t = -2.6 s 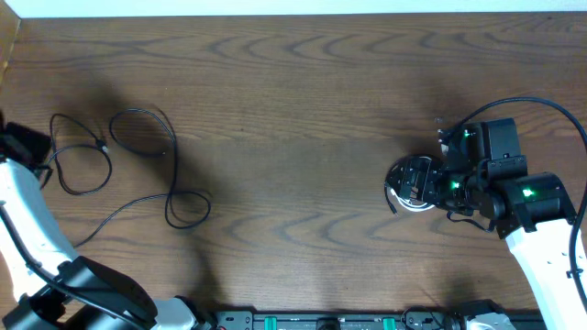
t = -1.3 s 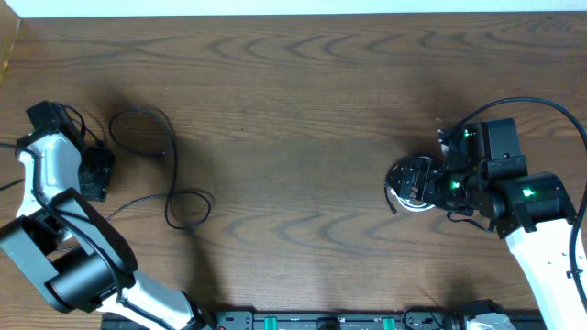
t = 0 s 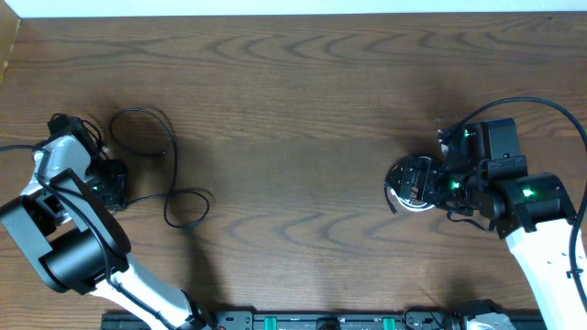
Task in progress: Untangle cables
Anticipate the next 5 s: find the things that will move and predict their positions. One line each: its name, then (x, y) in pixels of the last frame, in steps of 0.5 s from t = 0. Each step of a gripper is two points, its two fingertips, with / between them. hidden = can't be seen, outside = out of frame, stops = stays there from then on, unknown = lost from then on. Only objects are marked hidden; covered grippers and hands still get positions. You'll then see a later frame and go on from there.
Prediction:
robot's left gripper: (121, 207)/(123, 190) (114, 190)/(117, 179) (119, 191)/(126, 177) (107, 193)/(110, 187) (109, 164)/(110, 162) (57, 57)/(63, 47) (99, 148)/(115, 126) (110, 180)/(122, 158) (108, 193)/(117, 172) (112, 194)/(120, 177) (115, 186)/(116, 183)

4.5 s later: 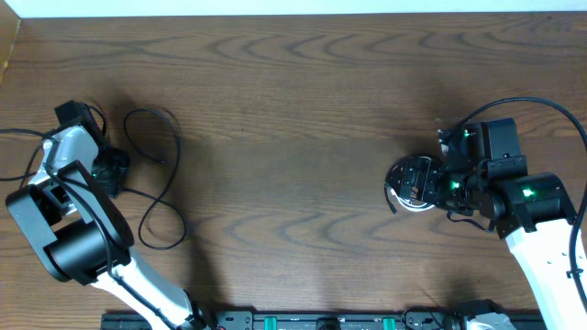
long thin black cable: (108, 177) (106, 174) (106, 174) (108, 175) (108, 176) (108, 176) (117, 162) (133, 139) (148, 116) stops
robot's left gripper: (112, 194)/(120, 177) (115, 186)/(116, 183) (116, 185)/(116, 184) (72, 103)/(74, 100) (84, 162)/(99, 134) (114, 192)/(126, 169) (118, 180)/(119, 178) (125, 144)/(125, 143) (108, 72)/(109, 70) (229, 65)/(230, 64) (176, 119)/(201, 110)

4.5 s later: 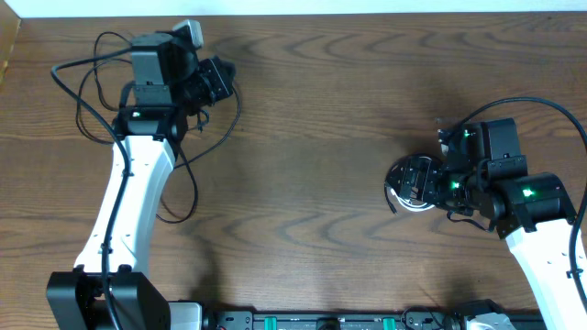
long thin black cable: (150, 120) (150, 120) (150, 120) (149, 118) (161, 75) (148, 58) (139, 76) (139, 86) (139, 86) (121, 29) (126, 57)
robot's left gripper: (229, 67)/(230, 67) (173, 122)/(200, 112) (151, 156)/(181, 143) (166, 156)/(169, 154) (151, 68)/(152, 67) outside (70, 87)/(105, 61) (117, 118)/(150, 95) (128, 96)/(129, 95) outside (81, 73)/(110, 46)

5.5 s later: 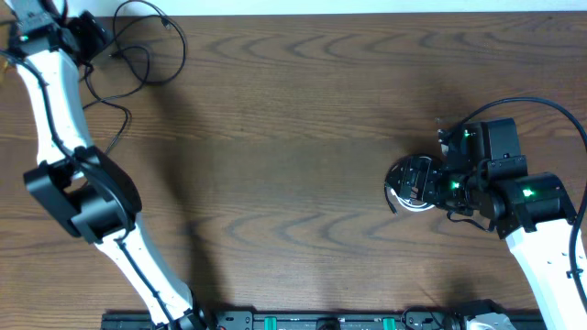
long thin black cable: (123, 86) (121, 91) (120, 93) (126, 93) (125, 93) (124, 93) (123, 93) (120, 89) (120, 64) (130, 45) (136, 60)
robot's left gripper: (64, 61)/(97, 32) (23, 111)/(50, 71) (12, 184)/(49, 154) (32, 164)/(68, 138) (37, 170)/(74, 147) (49, 192)/(79, 174) (52, 187)/(70, 176) (60, 180)/(65, 177) outside (87, 66)/(129, 53) (81, 63)/(125, 50)

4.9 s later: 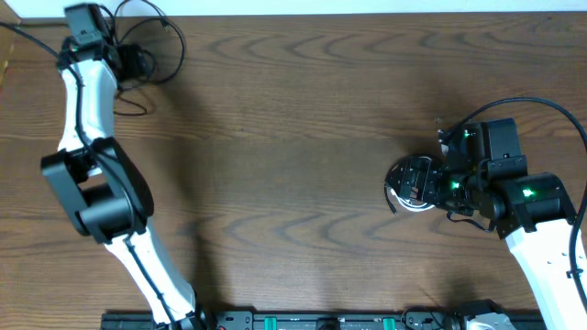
robot's left gripper: (90, 74)/(133, 62) (81, 38)/(126, 17) (152, 103)/(186, 79) (235, 130)/(270, 123) (238, 140)/(282, 137) (223, 162)/(268, 157) (249, 179)/(291, 177) (293, 188)/(335, 196) (277, 183)/(323, 189) (210, 181)/(265, 185) (201, 193)/(256, 197)
robot's right gripper: (389, 178)/(430, 190) (389, 178)/(430, 190) (389, 178)/(430, 190) (389, 178)/(430, 190) (389, 178)/(430, 190) (389, 178)/(430, 190) (392, 185)/(434, 198) (475, 177)/(528, 202) (459, 181)/(508, 204) (435, 171)/(477, 192) (418, 181)/(444, 192)

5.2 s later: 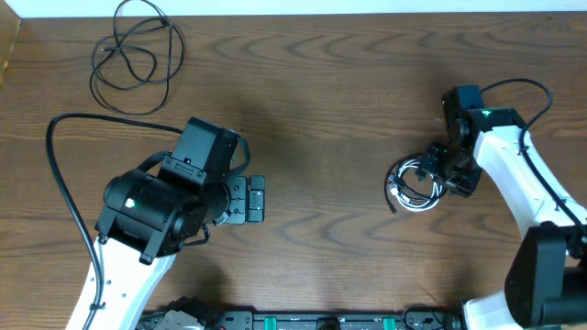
coiled black cable: (417, 181) (417, 181) (415, 178) (415, 178) (419, 181) (423, 185) (426, 187) (423, 186) (432, 175) (393, 133) (373, 132)
coiled white cable: (415, 184) (415, 184) (415, 184) (415, 184) (416, 185) (417, 185) (417, 185) (415, 185) (425, 175) (395, 142) (375, 136)
robot's right gripper: (424, 177)/(448, 188) (419, 180)/(432, 187) (418, 176)/(426, 181) (425, 182)/(435, 187) (425, 185)/(425, 185) (417, 142)/(417, 142) (434, 147)/(482, 165) (428, 179)/(452, 188) (444, 167)/(444, 167) (413, 128)/(413, 128) (395, 133)/(395, 133)

